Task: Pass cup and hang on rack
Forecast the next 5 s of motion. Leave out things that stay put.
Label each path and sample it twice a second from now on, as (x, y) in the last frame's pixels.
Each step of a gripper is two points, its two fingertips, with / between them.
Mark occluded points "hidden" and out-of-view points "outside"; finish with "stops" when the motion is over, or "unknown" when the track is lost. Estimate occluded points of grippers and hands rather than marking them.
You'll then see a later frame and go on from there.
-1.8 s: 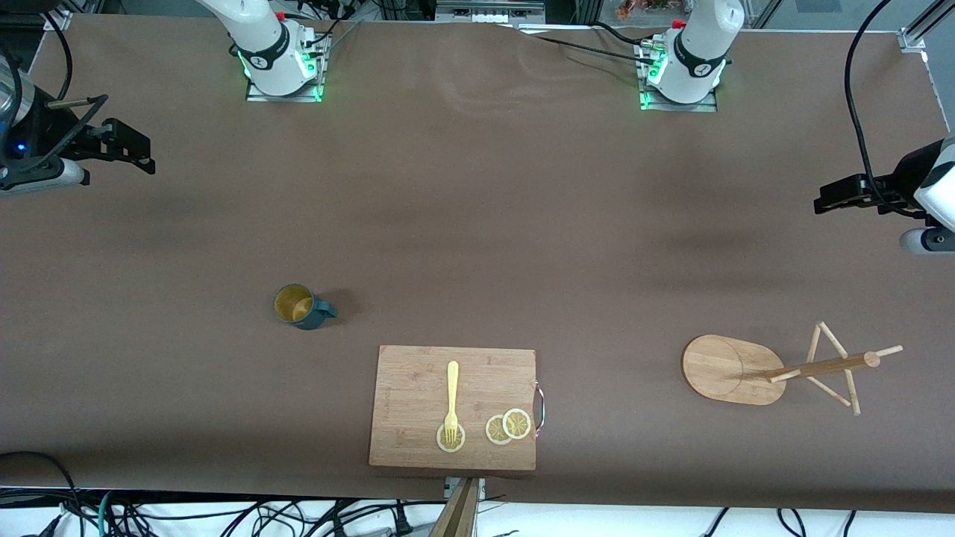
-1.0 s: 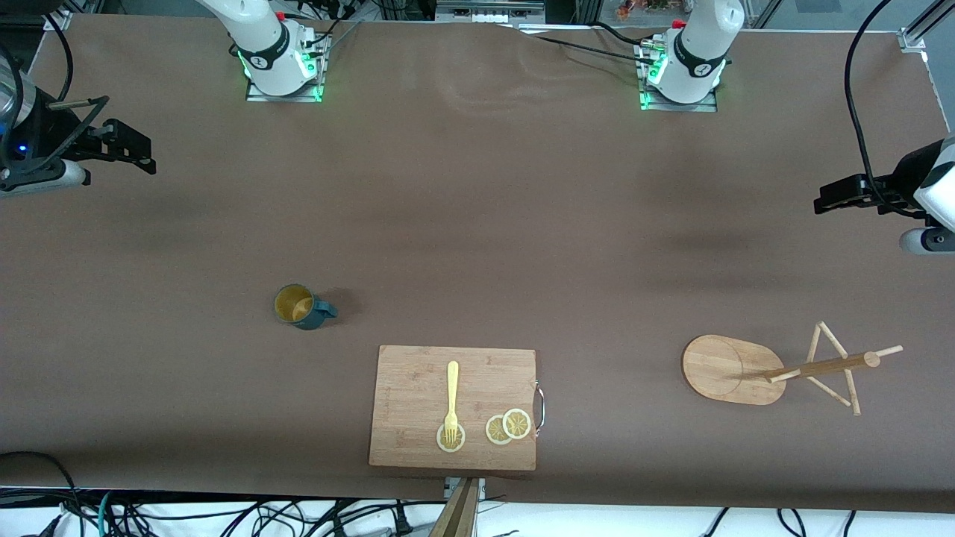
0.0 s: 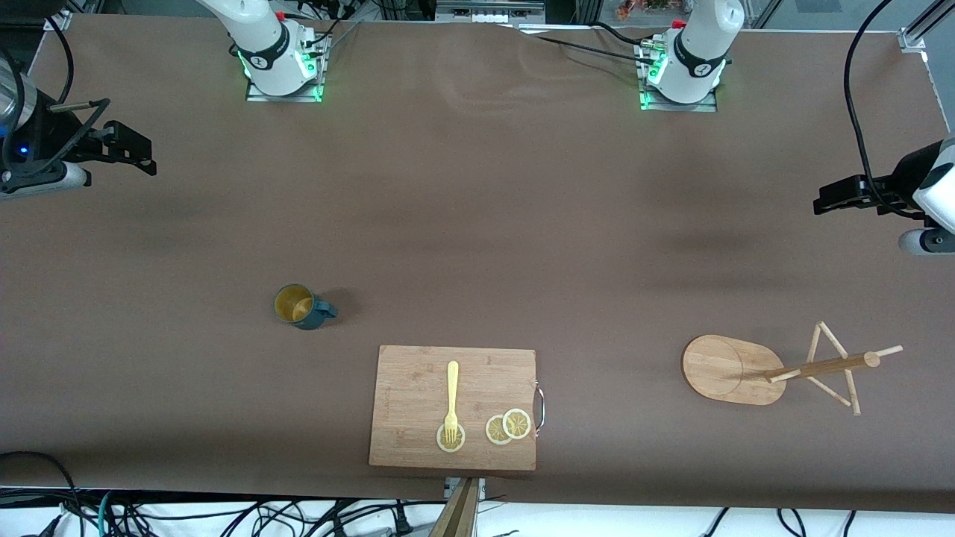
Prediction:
teal mug with yellow interior: (301, 307) (301, 307) (301, 307) (301, 307) (301, 307) (301, 307) (301, 307) (307, 306) (315, 305) (323, 303) (385, 284)
robot's right gripper: (92, 180)/(152, 170) (97, 184)/(156, 174) (138, 212)/(191, 202) (165, 234)/(214, 224) (207, 290)/(251, 281) (238, 310)/(279, 301) (253, 308)/(288, 301) (263, 308)/(289, 303) (274, 307)/(281, 305) (285, 305)/(287, 304) (352, 291)/(354, 291)

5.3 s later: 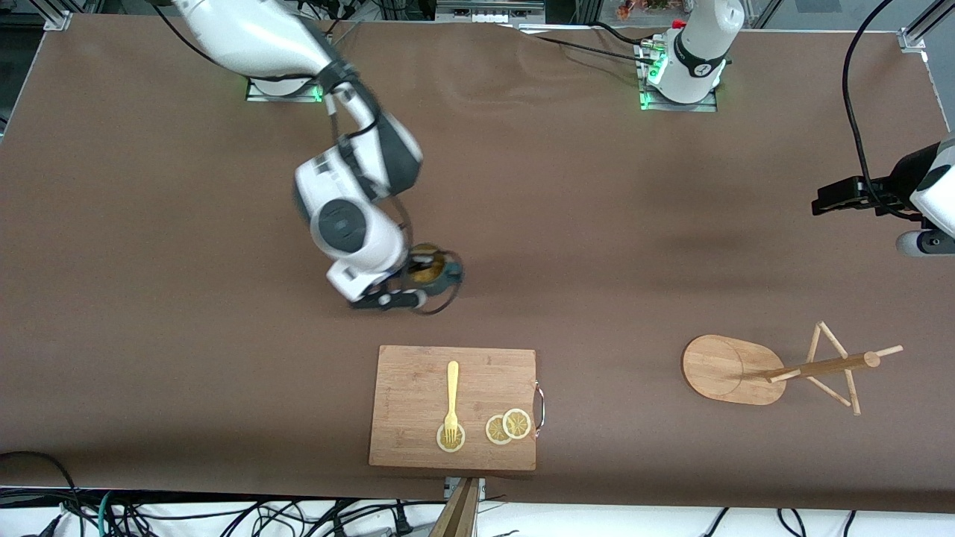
teal mug with yellow interior: (434, 268) (536, 206) (545, 204) stops
robot's left gripper: (814, 208)/(872, 208) (808, 209)/(865, 210) (802, 210)/(858, 212) (755, 191)/(808, 201) (718, 173)/(755, 208) (681, 200)/(698, 244) (638, 220)/(647, 262) (612, 215)/(618, 255) (597, 205)/(603, 243) (588, 207)/(594, 244) (578, 195)/(583, 231)
robot's right gripper: (408, 268)/(410, 268) (509, 209)/(512, 208) (521, 205)/(527, 204) (512, 205)/(537, 201) (419, 212)/(469, 212) (242, 231)/(297, 231) (167, 183)/(226, 181) (135, 179)/(193, 175) (129, 167)/(189, 164) (101, 169)/(161, 168) (102, 170)/(163, 169)

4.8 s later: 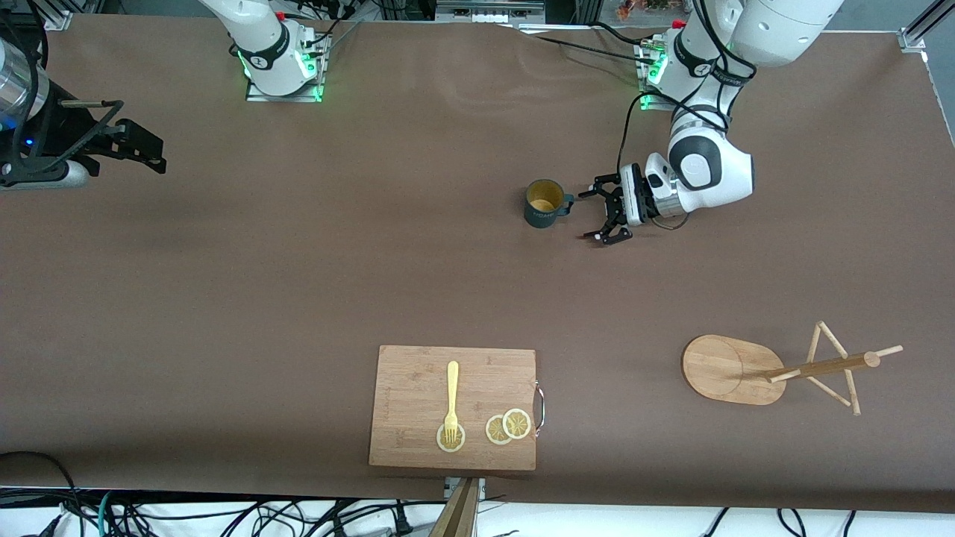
teal mug with yellow interior: (546, 204) (546, 204) (546, 204) (546, 204) (548, 205) (550, 217) (548, 241) (601, 249) (682, 255) (753, 269) (782, 299)
robot's left gripper: (579, 199)/(584, 235) (571, 189)/(577, 225) (561, 187)/(568, 222) (561, 187)/(568, 222) (560, 199)/(563, 214) (567, 212)/(569, 220) (554, 227)/(558, 235) (602, 225)/(605, 232) (704, 219)/(704, 222) (771, 241)/(766, 241) (812, 277)/(804, 275)

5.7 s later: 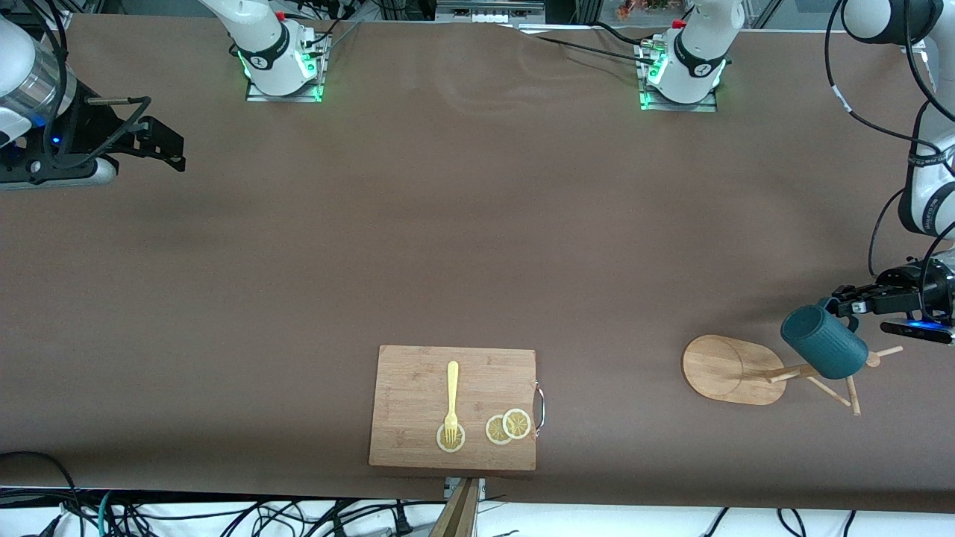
robot's left gripper: (835, 311)/(824, 309) (832, 309)/(821, 308) (830, 304)/(819, 303) (824, 303)/(813, 302) (825, 306)/(814, 306) (830, 307)/(808, 306) (836, 277)/(794, 276) (843, 211)/(820, 217) (811, 194)/(831, 209) (808, 228)/(863, 243) (835, 196)/(897, 201)

